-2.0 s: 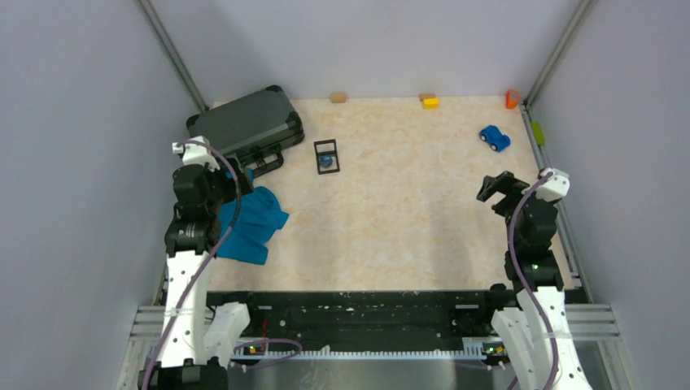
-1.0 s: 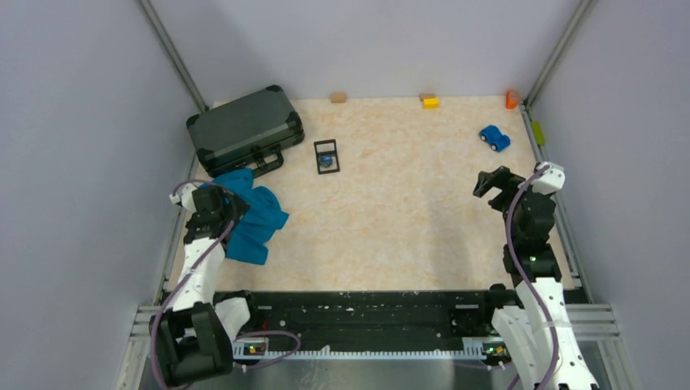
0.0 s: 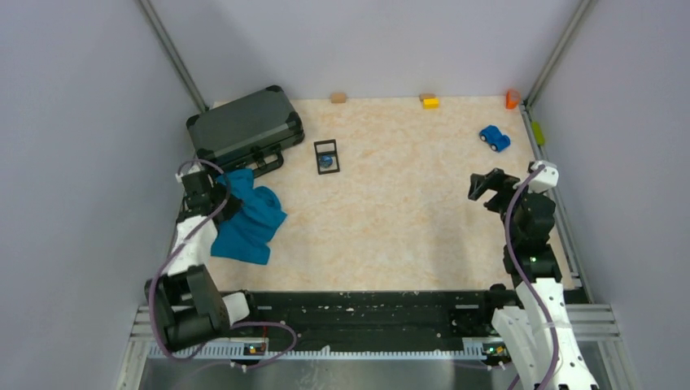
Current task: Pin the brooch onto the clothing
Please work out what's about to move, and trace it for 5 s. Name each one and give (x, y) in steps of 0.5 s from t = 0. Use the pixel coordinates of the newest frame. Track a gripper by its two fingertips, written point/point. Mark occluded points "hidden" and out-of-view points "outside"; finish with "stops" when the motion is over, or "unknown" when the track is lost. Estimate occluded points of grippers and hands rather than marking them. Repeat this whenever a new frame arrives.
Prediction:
teal T-shirt: (247, 220) (276, 212) (357, 228) (375, 230) (371, 231) (370, 233) (370, 233) (370, 230) (372, 222) (396, 165) (422, 138)
robot's left gripper: (243, 202)/(243, 202) (298, 152)/(298, 152) (390, 169)/(390, 169) (396, 160)/(396, 160) (356, 186)/(374, 189) (349, 201)/(363, 201) (354, 202)/(364, 202) (362, 203)/(364, 203) (335, 187)/(335, 187) (326, 124)/(326, 124) (312, 84)/(312, 84)
robot's right gripper: (475, 174)/(504, 183) (462, 174)/(490, 178) (468, 171)/(498, 175) (457, 181)/(484, 179) (441, 200)/(461, 207) (419, 202)/(439, 206) (401, 190)/(419, 191) (398, 189)/(407, 189) (413, 177)/(413, 177) (474, 97)/(474, 97) (557, 43)/(557, 43)

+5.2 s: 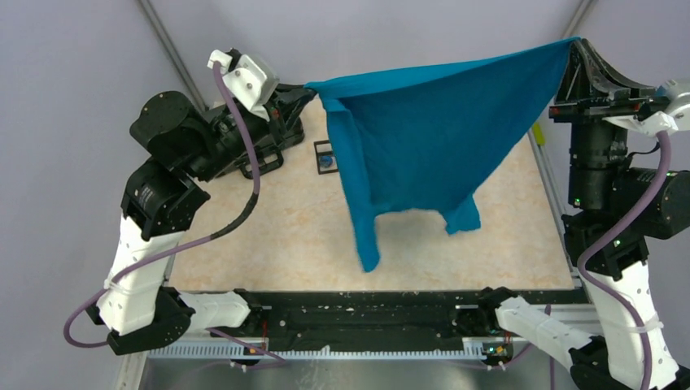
teal T-shirt: (429, 138) (430, 158) (426, 154) (422, 134) (435, 72) (437, 129) (435, 176) (433, 181) stops
blue toy car: hidden hidden hidden (495, 138) (495, 138) (500, 142) (506, 146) stops
robot's left gripper: (313, 87)/(313, 87) (318, 96)/(318, 96) (326, 86)/(326, 86) (359, 65)/(359, 65) outside (376, 147)/(376, 147) (351, 209)/(367, 229) (291, 181)/(320, 184) (260, 187)/(292, 187) stops
robot's right gripper: (575, 37)/(575, 37) (587, 41)/(587, 41) (584, 39)/(584, 39) (533, 35)/(533, 35) outside (554, 138)/(554, 139) (540, 159)/(566, 180) (446, 178)/(470, 186) (374, 225)/(395, 220) (381, 232)/(383, 232) (405, 259)/(405, 259)

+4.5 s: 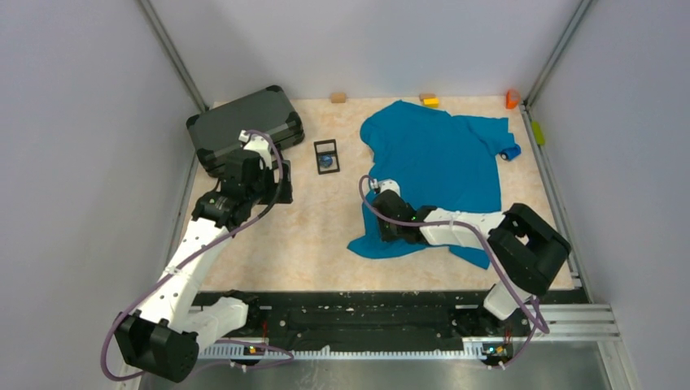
robot's right gripper: (382, 233)/(383, 232) (406, 260)/(406, 260) (379, 203)/(399, 199) (357, 155)/(374, 149) (364, 154)/(364, 154) (382, 140)/(392, 139) (358, 158)/(366, 154) (360, 161)/(369, 157) (360, 166)/(371, 162) (361, 166)/(362, 165) (348, 168)/(348, 168)

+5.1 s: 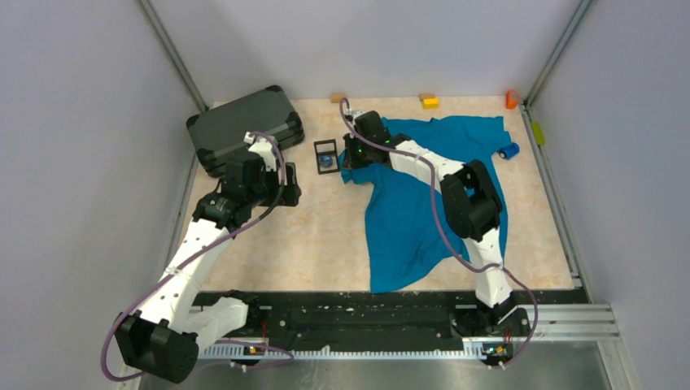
teal T-shirt: (430, 193) (428, 194) (428, 194) (428, 194) (428, 195) (427, 203) stops
blue toy car: (505, 147) (502, 145) (502, 145) (502, 145) (503, 146) (510, 151) (520, 160) stops
robot's left gripper: (269, 190)/(299, 191) (269, 190)/(299, 192) (270, 190)/(300, 192) (271, 189)/(300, 191) (272, 189)/(301, 191) (273, 190)/(302, 192) (273, 191)/(303, 193) (292, 173)/(317, 168) (301, 173)/(314, 166) (309, 167)/(315, 163) (312, 162)/(317, 159)
robot's right gripper: (342, 168)/(342, 168) (342, 169)/(359, 167) (381, 187)/(402, 183) (402, 203)/(426, 199) (406, 225)/(428, 223) (406, 242)/(428, 242) (408, 238)/(431, 237) (381, 187)/(405, 184) (347, 160)/(361, 158) (332, 161)/(340, 160) (328, 159)/(334, 159)

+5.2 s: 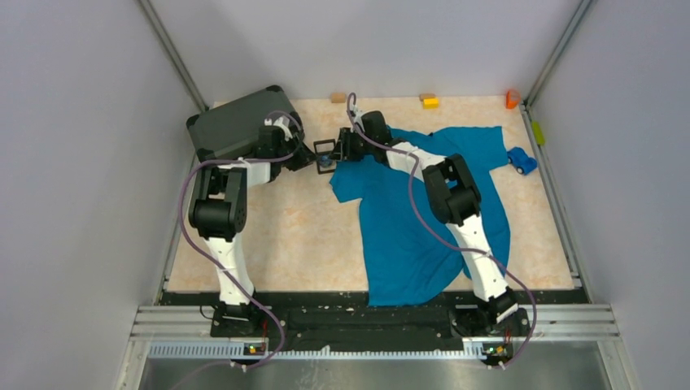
round brooch: (327, 162) (326, 162) (325, 162) (326, 163) (326, 163) (326, 163) (326, 162) (329, 161) (339, 164) (335, 197) (331, 208)
robot's left gripper: (313, 161)/(317, 158) (314, 163)/(318, 160) (316, 162)/(318, 161) (318, 163)/(319, 162) (318, 163)/(319, 162) (318, 163)/(319, 162) (318, 163)/(319, 162) (312, 166)/(322, 161) (304, 161)/(315, 154) (320, 198)/(328, 188) (328, 209)/(334, 201)
robot's right gripper: (328, 160)/(334, 160) (327, 159)/(333, 159) (326, 159)/(331, 159) (324, 161)/(332, 161) (324, 159)/(333, 159) (325, 158)/(332, 158) (325, 162)/(330, 162) (328, 162)/(328, 162) (346, 161)/(346, 161) (340, 200)/(340, 200) (332, 208)/(332, 208)

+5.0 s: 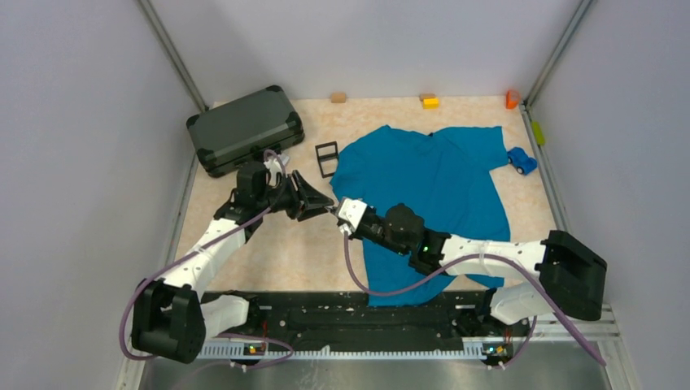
round brooch: (331, 209) (328, 213) (326, 217) (321, 213) (316, 210) (317, 213) (319, 218) (320, 219) (321, 217) (329, 205) (331, 201)
robot's left gripper: (329, 208)/(333, 202) (330, 211)/(332, 207) (330, 212)/(331, 211) (327, 204)/(327, 204) (314, 191)/(314, 191) (320, 199)/(320, 199) (323, 203)/(323, 203) stops
robot's right gripper: (332, 208)/(332, 208) (328, 213)/(328, 213) (325, 216)/(325, 216) (334, 228)/(346, 208) (341, 210)/(354, 200) (326, 214)/(330, 207) (326, 217)/(328, 213) (326, 218)/(327, 215) (327, 215)/(327, 215) (336, 206)/(336, 206) (338, 202)/(338, 202)

